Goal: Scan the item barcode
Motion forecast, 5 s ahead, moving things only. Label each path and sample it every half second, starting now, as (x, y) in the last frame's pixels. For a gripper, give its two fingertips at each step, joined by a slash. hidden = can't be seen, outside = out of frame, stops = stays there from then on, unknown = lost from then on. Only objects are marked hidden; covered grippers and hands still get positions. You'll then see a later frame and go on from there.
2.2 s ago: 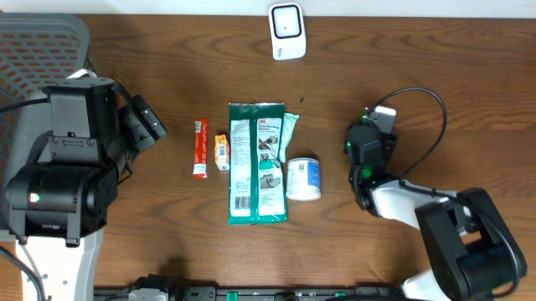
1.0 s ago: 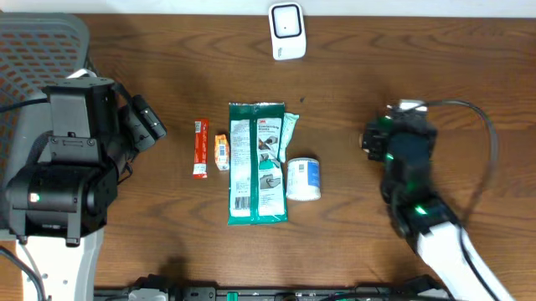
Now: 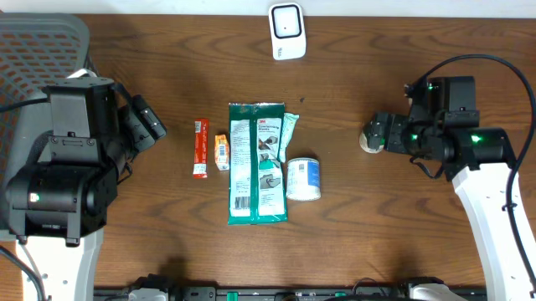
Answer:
small jar with green lid: (377, 135) (377, 135) (377, 135) (377, 135) (377, 135) (369, 135) (362, 136) (361, 136) (359, 136) stops
robot's right gripper: (366, 129)/(407, 137) (364, 137)/(404, 143) (360, 117)/(400, 123) (369, 115)/(408, 123) (365, 122)/(398, 132) (349, 125)/(380, 130) (338, 132)/(371, 131) (338, 132)/(375, 132) (342, 130)/(371, 131) (340, 134)/(374, 136) (335, 137)/(370, 138)

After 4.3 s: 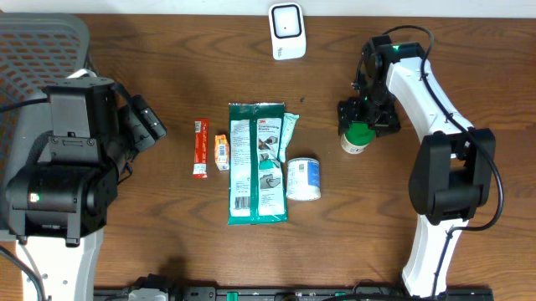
small jar with green lid: (358, 136) (356, 136) (355, 136) (353, 135) (352, 134) (351, 134) (350, 134) (349, 134) stops
robot's right gripper: (340, 133)/(375, 135) (335, 135)/(372, 136) (338, 137)/(368, 137) (333, 133)/(363, 128) (332, 138)/(369, 132) (330, 142)/(367, 137) (326, 140)/(362, 135) (325, 140)/(361, 136) (325, 140)/(361, 136) (326, 139)/(359, 136) (329, 134)/(356, 132)

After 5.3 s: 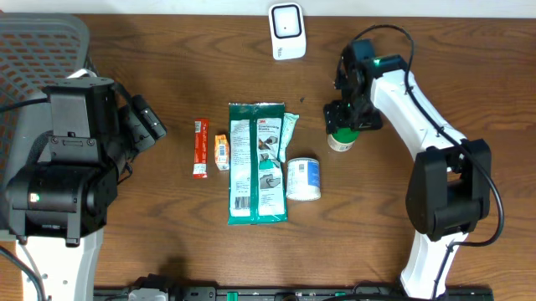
small jar with green lid: (343, 135) (343, 135) (344, 127) (350, 88) (358, 17) hidden hidden hidden (280, 7) (341, 31) (417, 61)
robot's right gripper: (328, 131)/(358, 129) (331, 138)/(355, 136) (331, 138)/(355, 136) (334, 103)/(359, 102) (344, 16)/(376, 14) outside (269, 1)/outside outside (272, 3)/outside (277, 4)/outside (373, 20)/(405, 18)

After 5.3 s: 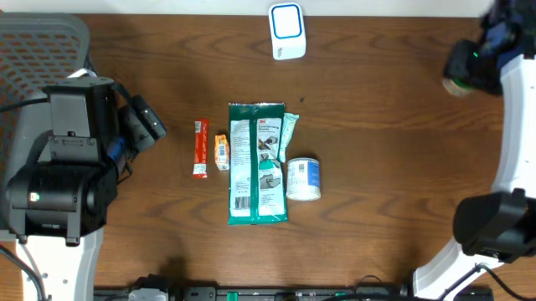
small jar with green lid: (463, 79) (474, 118) (484, 157) (489, 164) stops
white tub with blue label: (303, 179) (303, 179) (303, 179) (303, 179) (303, 179) (303, 179) (303, 179) (303, 179) (314, 179) (332, 178) (344, 177)
robot's right gripper: (449, 74)/(477, 85) (475, 147)/(492, 167) (470, 155)/(495, 187) (456, 102)/(490, 132) (271, 145)/(309, 136) (255, 189)/(272, 181) (275, 195)/(295, 185) (294, 180)/(317, 173) (301, 180)/(323, 174) (318, 178)/(343, 173) (328, 175)/(357, 171)

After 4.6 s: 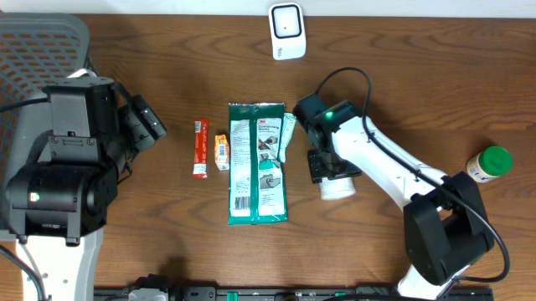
white tub with blue label: (336, 178) (346, 177) (351, 176) (355, 175) (357, 175) (354, 176) (337, 180) (322, 181) (341, 180) (356, 183) (363, 181)
robot's right gripper: (322, 178)/(346, 174) (329, 175)/(358, 171) (339, 174)/(365, 172) (340, 174)/(368, 172) (343, 174)/(368, 172) (344, 172)/(369, 171) (333, 156)/(359, 153) (309, 178)/(335, 172) (339, 174)/(367, 171) (343, 182)/(369, 180) (348, 186)/(380, 182)

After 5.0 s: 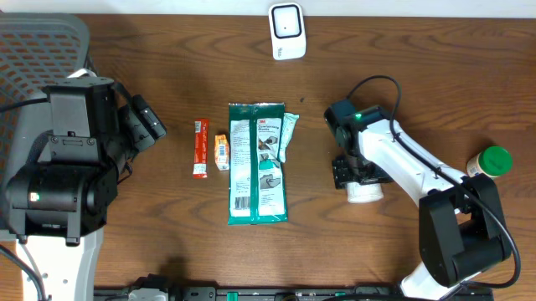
white tub with blue label: (363, 181) (368, 181) (371, 180) (372, 177) (362, 156) (337, 111) (312, 65) (299, 12) (280, 31) (278, 30) (339, 43)
robot's right gripper: (348, 186)/(380, 182) (351, 186)/(386, 181) (355, 184)/(385, 181) (358, 179)/(384, 177) (342, 175)/(369, 172) (328, 163)/(355, 162) (295, 61)/(323, 62) (289, 7)/(310, 15) (274, 24)/(292, 35) (271, 24)/(289, 35) (336, 44)/(361, 53)

